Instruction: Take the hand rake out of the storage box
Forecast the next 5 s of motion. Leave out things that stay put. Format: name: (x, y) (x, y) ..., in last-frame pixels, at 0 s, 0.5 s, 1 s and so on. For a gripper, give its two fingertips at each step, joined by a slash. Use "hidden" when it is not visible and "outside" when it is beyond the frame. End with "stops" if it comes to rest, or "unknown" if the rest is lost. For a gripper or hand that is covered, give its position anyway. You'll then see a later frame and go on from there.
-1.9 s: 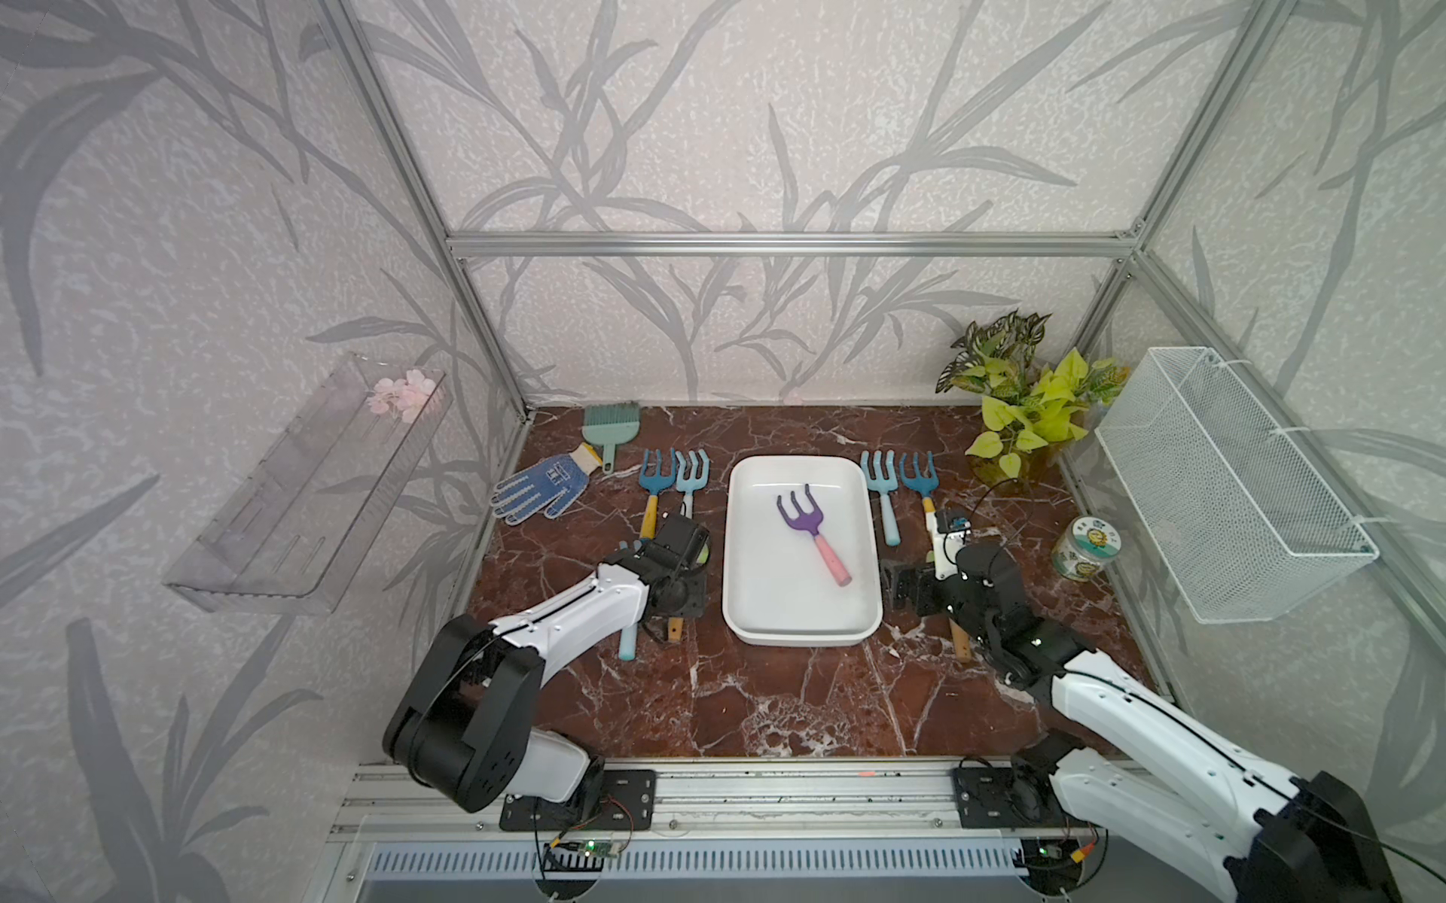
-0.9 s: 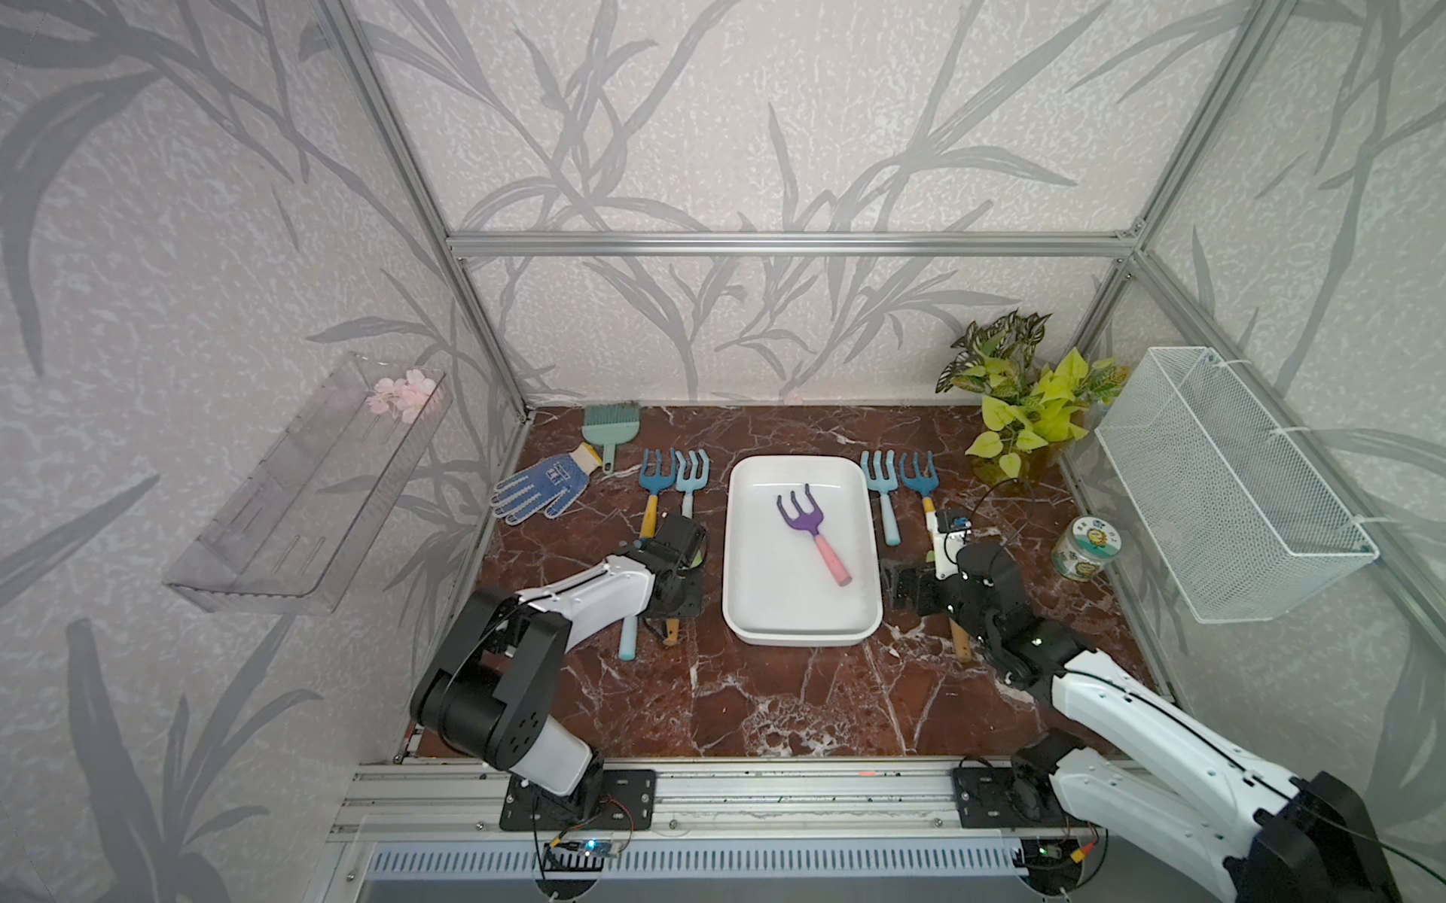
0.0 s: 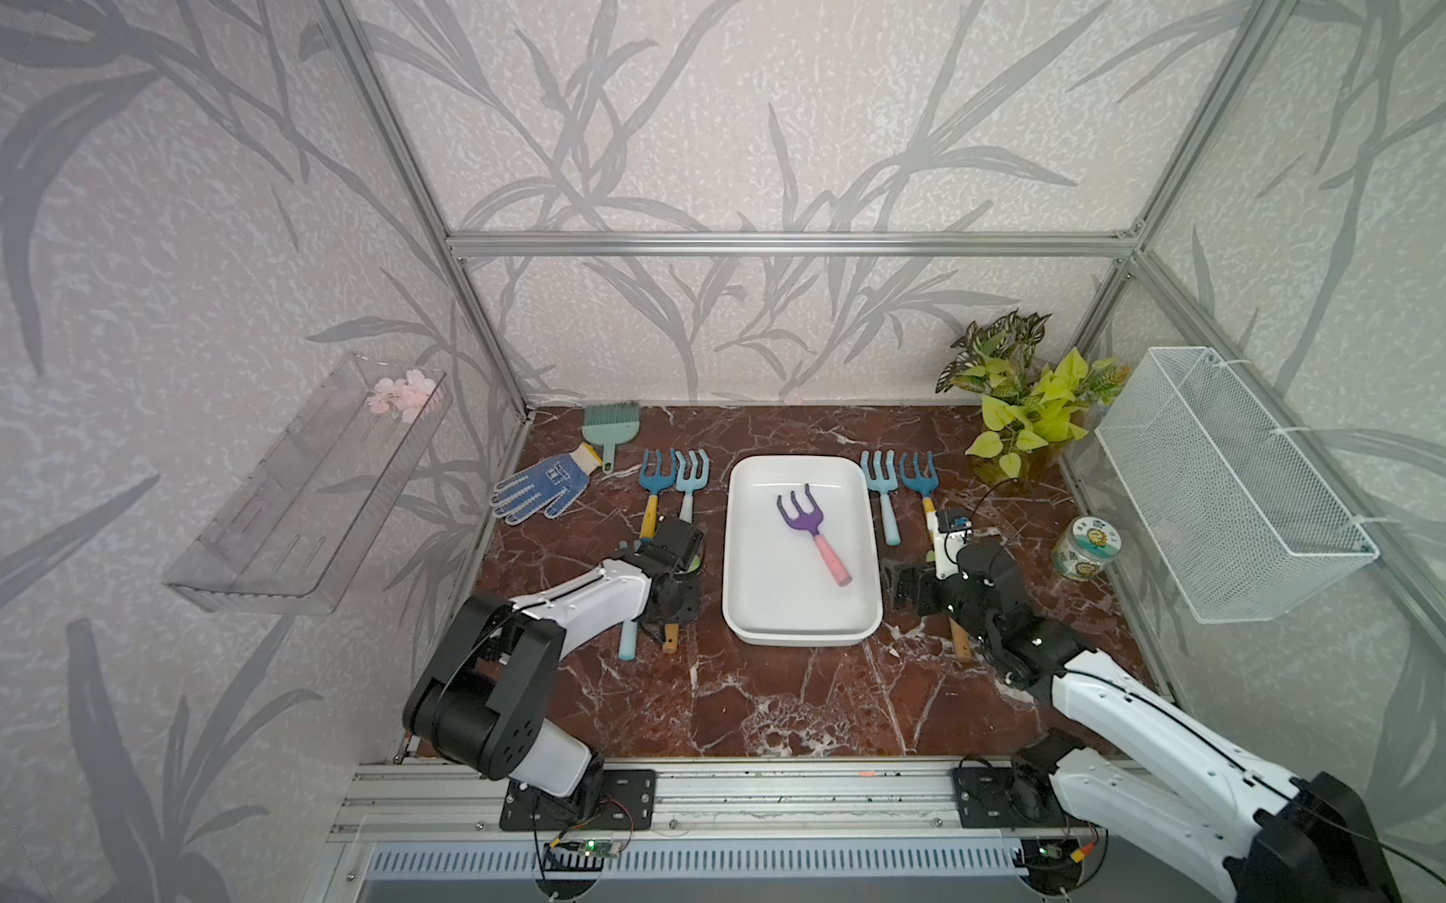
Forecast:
robot's left gripper: (661, 609)/(687, 609) (669, 580)/(707, 584) (670, 552)/(727, 565) (681, 546)/(736, 564) stops
robot's right gripper: (885, 563)/(940, 554) (885, 562)/(940, 554) (880, 562)/(935, 553) (843, 547)/(888, 531) (818, 546)/(856, 525) (808, 559)/(839, 537) (806, 562)/(831, 544) (803, 567)/(825, 551) (801, 564)/(815, 555) stops

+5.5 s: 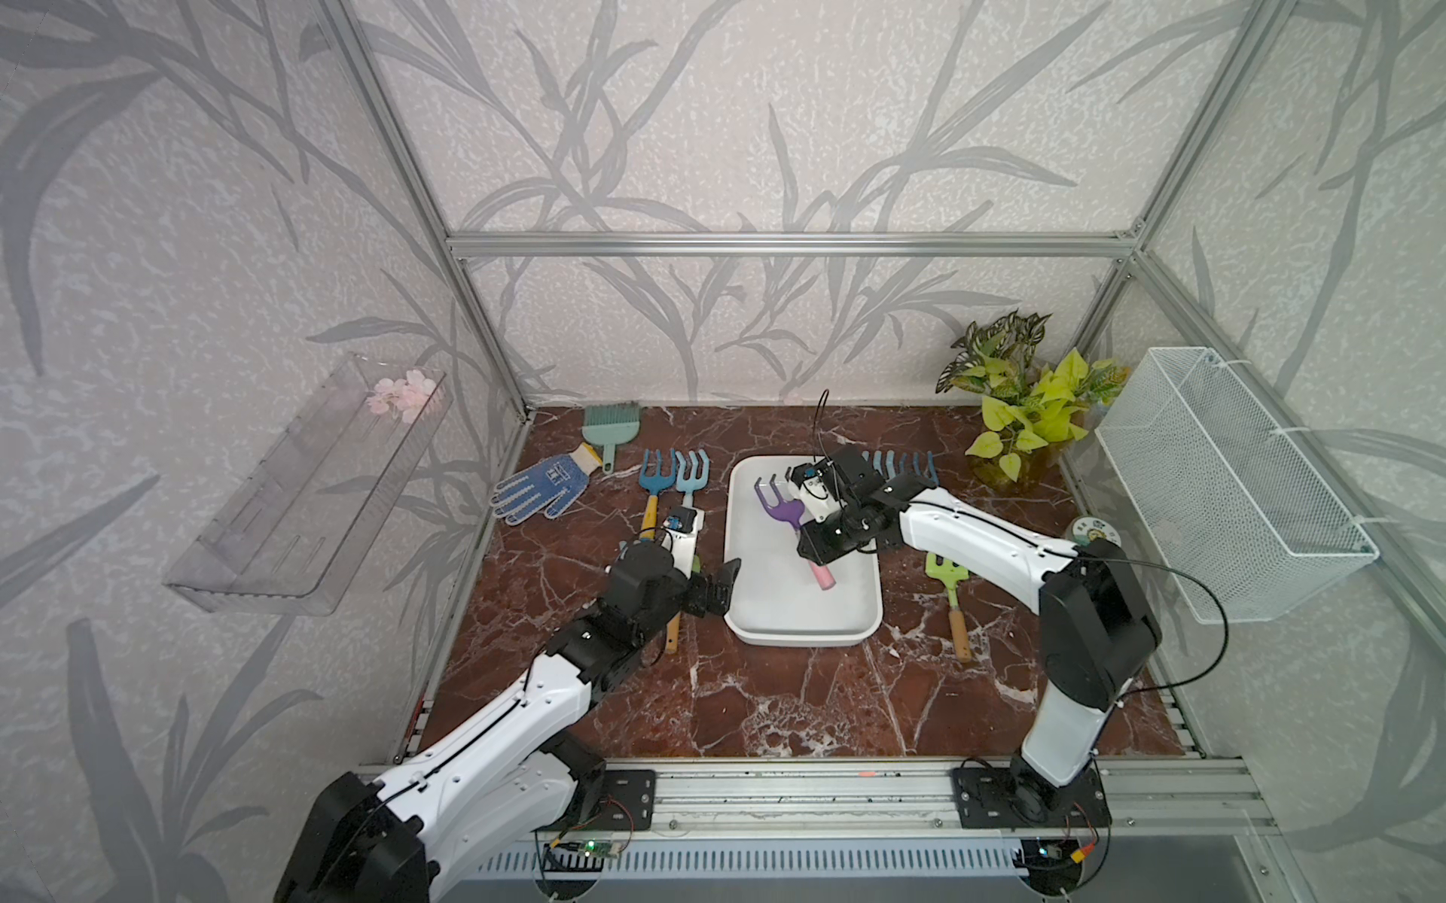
purple hand rake with pink handle: (798, 528) (821, 528) (852, 530) (909, 560) (921, 585) (917, 605) stops
robot's right gripper: (799, 552)/(809, 547) (812, 543)/(823, 538) (845, 556)/(857, 552) (905, 583)/(919, 580) (924, 609)/(938, 606) (920, 629)/(934, 625) (915, 635)/(929, 632) (911, 632)/(925, 630) stops

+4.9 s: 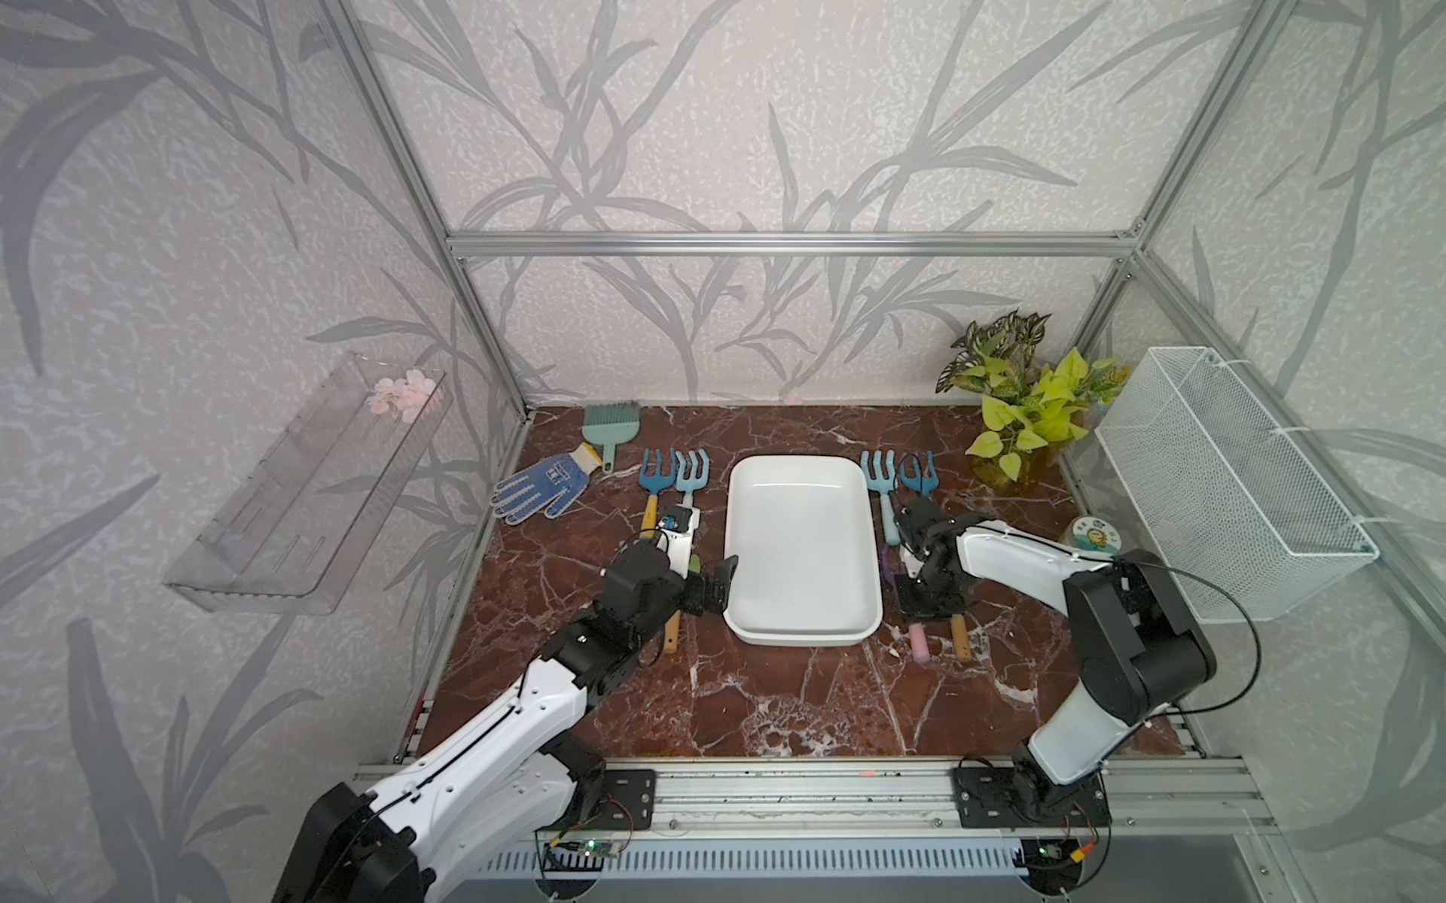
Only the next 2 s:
robot's left gripper: (680, 542)/(735, 561) (680, 542)/(735, 561) (648, 533)/(707, 542) (555, 537)/(613, 523) (570, 534)/(625, 526)
robot's right gripper: (904, 622)/(918, 622) (903, 623)/(916, 623) (894, 601)/(933, 600) (914, 559)/(972, 546) (936, 546)/(991, 543)

